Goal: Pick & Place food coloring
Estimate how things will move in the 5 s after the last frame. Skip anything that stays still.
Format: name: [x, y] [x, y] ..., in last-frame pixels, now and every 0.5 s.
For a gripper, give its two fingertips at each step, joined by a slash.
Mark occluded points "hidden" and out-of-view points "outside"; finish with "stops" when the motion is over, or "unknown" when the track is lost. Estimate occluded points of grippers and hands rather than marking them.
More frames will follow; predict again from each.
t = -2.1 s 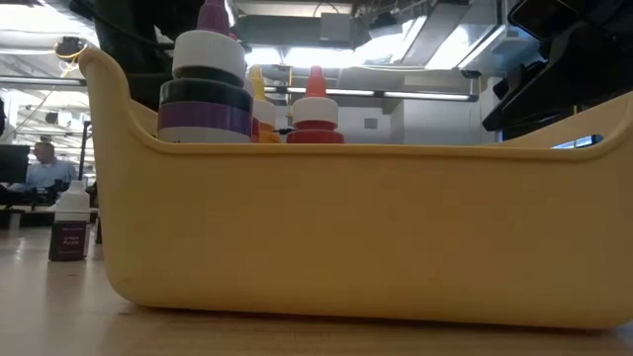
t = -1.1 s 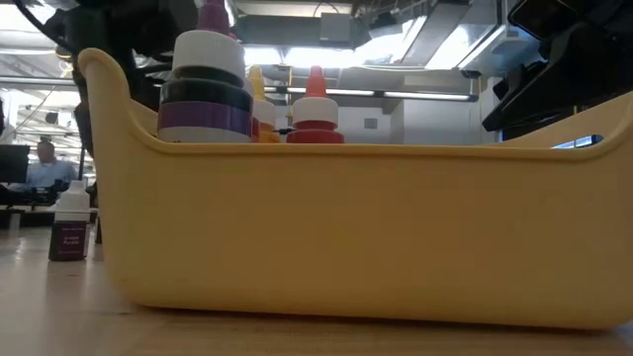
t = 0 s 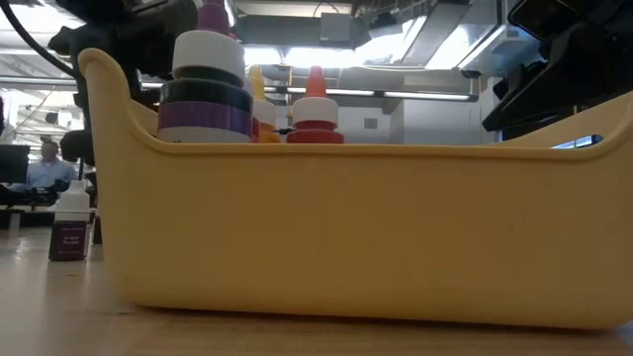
small dark green bottle with white cap: hidden hidden hidden hidden [394, 14] [392, 82] hidden hidden hidden hidden hidden
robot's left gripper: [148, 234]/[145, 237] [173, 200]/[172, 200] outside outside [442, 30]/[447, 3] [432, 130]/[437, 119] [430, 144]/[436, 134] [430, 145]/[438, 132] [371, 7]/outside [212, 16]/outside [186, 60]/[166, 42]

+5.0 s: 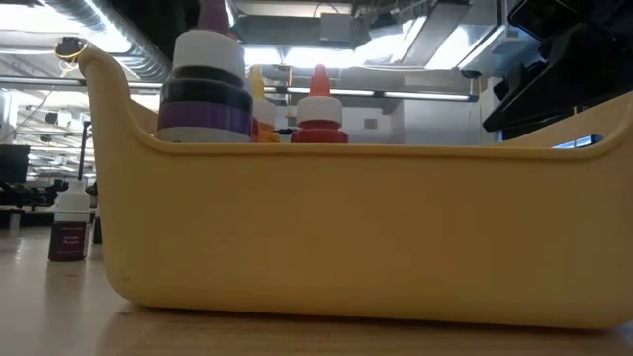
small grape purple bottle: [71, 224] [72, 224] [70, 224] [63, 224] [96, 154] [146, 47] hidden hidden hidden [400, 87] [423, 91]
robot's left gripper: [186, 60]/[166, 42] [127, 183]/[102, 178] [94, 237]/[59, 240] [90, 246]/[52, 251] [77, 236]/[58, 236] [198, 25]/[192, 10] outside [412, 46]/[416, 20] [401, 122]/[403, 101] [412, 132]/[415, 119] [431, 128]/[439, 117]

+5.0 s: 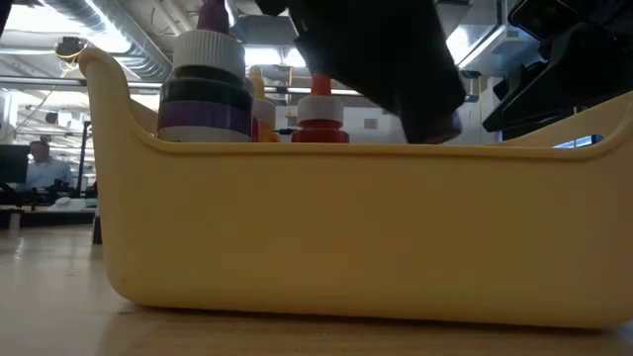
red food coloring bottle: [319, 181] [334, 181] stops
robot's left gripper: [431, 128]/[439, 117] [446, 174]/[456, 168] [443, 174]/[454, 167] [417, 134]/[422, 111] outside outside [198, 8]/outside [205, 30]/[199, 17] [206, 43]/[207, 30] [205, 48]/[207, 36] [205, 48]/[207, 36]
robot's right gripper: [501, 113]/[483, 122] [501, 113]/[483, 122] [501, 113]/[483, 122] [500, 112]/[483, 121] [470, 65]/[455, 79] [470, 63]/[448, 76] [479, 42]/[446, 66] [391, 107]/[387, 119] [369, 133]/[370, 139] stops

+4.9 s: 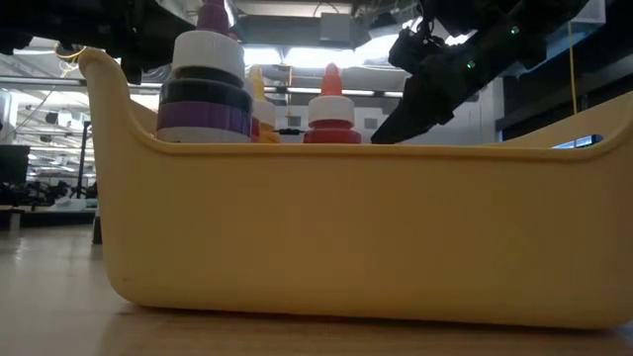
blue food coloring bottle: hidden hidden hidden hidden [361, 127] [400, 34] [372, 41] [358, 126] [359, 159] [349, 171] [356, 172]
red food coloring bottle: [331, 181] [331, 181] [331, 181] [331, 181] [331, 181] [331, 181] [329, 181] [315, 181] [301, 181] stops
robot's left gripper: [205, 48]/[207, 36] [205, 48]/[207, 36] [205, 48]/[207, 36] [205, 48]/[207, 37] [205, 48]/[207, 36] [205, 49]/[206, 38] [205, 52]/[206, 41] [204, 57]/[206, 47] stops
robot's right gripper: [371, 137]/[372, 140] [372, 139]/[371, 140] [356, 172]/[356, 170] [349, 170]/[349, 170] [347, 113]/[346, 117] outside outside [355, 67]/[340, 80] [356, 97]/[340, 106] [348, 122]/[324, 136] [348, 124]/[328, 135]

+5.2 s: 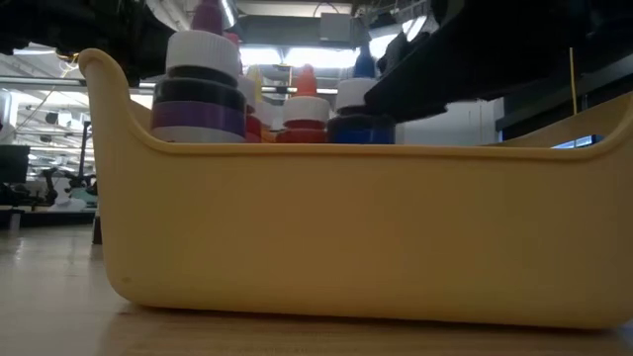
blue food coloring bottle: [360, 172] [343, 170] [345, 173] [346, 172] [347, 171] [347, 171] [348, 173] [350, 184] [352, 184] [358, 184] [360, 184]
robot's right gripper: [362, 112]/[339, 125] [360, 106]/[346, 114] [367, 118]/[353, 127] [383, 122]/[358, 133] [386, 125]/[354, 140] [365, 85]/[337, 112] [346, 96]/[332, 109] [345, 114]/[340, 121] [353, 117]/[344, 125] [359, 120]/[344, 131] [386, 56]/[367, 73]

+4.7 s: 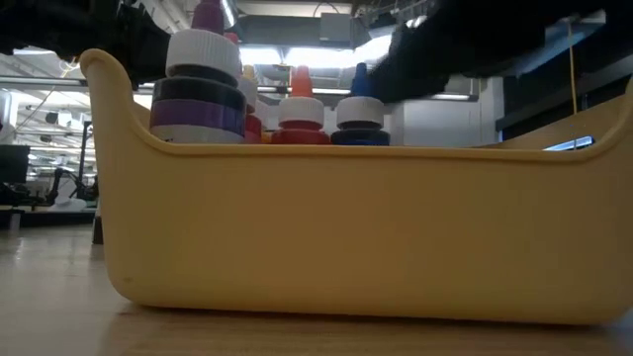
small black bottle with white cap: [105, 222] [105, 222] [105, 222] [105, 222] [105, 222] [103, 222] [102, 222] [101, 222] hidden hidden [376, 87]
robot's left gripper: [203, 66]/[204, 59] [204, 64]/[205, 52] [203, 27]/[193, 9] [169, 123]/[165, 114] [142, 184]/[137, 183] [118, 215]/[109, 218] [113, 218]/[103, 220] [111, 217]/[106, 218] [199, 81]/[197, 76] outside [379, 25]/[376, 8]
robot's right gripper: [368, 100]/[349, 114] [449, 46]/[419, 66] [502, 48]/[474, 68] [497, 50]/[471, 69] [497, 50]/[471, 69] [497, 50]/[471, 70] [497, 50]/[471, 69] [497, 51]/[471, 70] [498, 56]/[472, 72] [499, 57]/[472, 73] [504, 69]/[477, 83]

